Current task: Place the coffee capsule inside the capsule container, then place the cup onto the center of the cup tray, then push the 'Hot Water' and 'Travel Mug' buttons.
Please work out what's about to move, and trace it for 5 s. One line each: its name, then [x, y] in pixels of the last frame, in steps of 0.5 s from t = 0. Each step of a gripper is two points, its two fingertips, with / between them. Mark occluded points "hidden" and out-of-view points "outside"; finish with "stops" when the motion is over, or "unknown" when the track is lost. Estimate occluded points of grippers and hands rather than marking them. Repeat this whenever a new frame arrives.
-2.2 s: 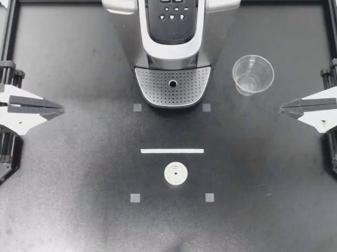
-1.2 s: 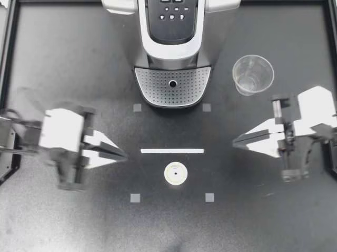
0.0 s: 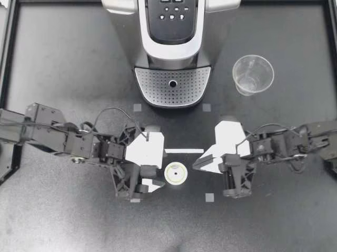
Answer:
white coffee capsule: [176, 173] [177, 173] [177, 173] [177, 172] [177, 171] [173, 170] [168, 169] [162, 168] stops
coffee machine lid with silver handle: [172, 27] [172, 27] [172, 27] [172, 27] [172, 27] [172, 27] [172, 27] [172, 27] [172, 25] [172, 17] [172, 5]
robot's left gripper: [169, 153]/[166, 190] [176, 155]/[173, 191] [178, 156]/[175, 192] [185, 157]/[182, 193] [188, 159]/[185, 191] [182, 162]/[179, 186] [169, 158]/[166, 184] stops
robot's right gripper: [196, 165]/[196, 164] [194, 169]/[194, 168] [189, 173]/[189, 172] [188, 173]/[188, 172] [188, 173]/[188, 172] [190, 166]/[190, 165] [198, 88]/[199, 87] [191, 64]/[191, 63] [189, 47]/[189, 47] outside outside

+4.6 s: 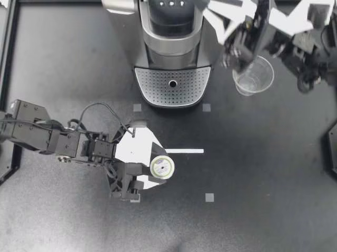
white coffee capsule: [162, 167] [164, 167] [165, 148] [165, 90] [167, 58] [171, 53] [173, 49] [172, 48] [172, 48] [172, 48] hidden
coffee machine lid with silver handle: [172, 15] [172, 3] [172, 2] [172, 2] [172, 2] [172, 2] [172, 2] [172, 2] [172, 2] [172, 2] [172, 12]
robot's left gripper: [169, 158]/[166, 184] [171, 158]/[168, 184] [173, 139]/[167, 169] [169, 64]/[164, 97] [173, 40]/[171, 73] [177, 38]/[175, 70] [177, 27]/[175, 71] [174, 35]/[174, 82] [152, 85]/[153, 134] [148, 92]/[148, 140] [148, 92]/[147, 140]

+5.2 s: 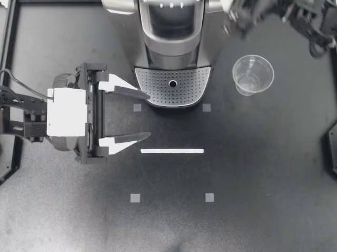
clear plastic cup: [253, 75] [253, 75] [253, 75] [253, 75] [253, 75] [253, 75] [253, 75] [252, 77] [237, 79] [212, 80] [185, 76]
coffee machine lid with silver handle: [172, 16] [172, 19] [172, 27] stops
robot's left gripper: [148, 92]/[147, 140] [149, 96]/[148, 143] [149, 98]/[148, 145] [150, 106]/[147, 151] [150, 116]/[146, 160] [149, 120]/[146, 163] stops
robot's right gripper: outside outside [195, 18]/[196, 17] [271, 41]/[271, 41] [288, 72]/[289, 72] [281, 76]/[296, 77] [273, 75]/[289, 76] [271, 75]/[280, 76] [274, 74]/[275, 74] [238, 75]/[239, 76] [206, 68]/[207, 68]

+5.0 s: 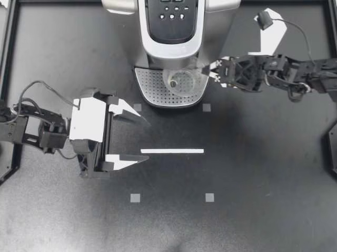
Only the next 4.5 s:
clear plastic cup: [185, 76] [176, 75] [174, 74] stops
robot's left gripper: [149, 121]/[146, 163] [149, 121]/[145, 164] [148, 122]/[145, 164] [148, 121]/[145, 164] [145, 121]/[143, 162] [143, 120]/[142, 156] [133, 112]/[130, 152] stops
robot's right gripper: [206, 68]/[207, 68] [198, 68]/[198, 68] [192, 69]/[197, 69] [188, 64]/[200, 66] [218, 73]/[228, 67] [226, 125]/[226, 102] [227, 129]/[226, 104] [233, 127]/[232, 101] stops

